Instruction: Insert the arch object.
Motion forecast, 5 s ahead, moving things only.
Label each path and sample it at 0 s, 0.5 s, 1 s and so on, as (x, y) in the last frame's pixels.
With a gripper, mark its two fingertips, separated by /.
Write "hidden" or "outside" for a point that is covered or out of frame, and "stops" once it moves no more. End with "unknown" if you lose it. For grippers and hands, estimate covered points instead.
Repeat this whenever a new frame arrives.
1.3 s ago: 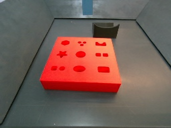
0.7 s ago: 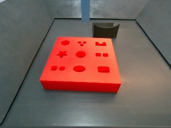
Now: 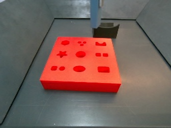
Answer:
blue arch peg: (96, 10) (105, 13) (111, 16) (111, 22) (111, 26) (109, 28) (107, 30) (104, 31) (101, 31) stops
robot gripper: (101, 7)/(92, 6) (110, 11)/(102, 9) (115, 14)/(108, 12) (115, 21)/(110, 19) (114, 26)/(110, 23) (111, 28)/(108, 25) (108, 31)/(107, 27) (104, 31)/(104, 28) (102, 32)/(102, 29) stops

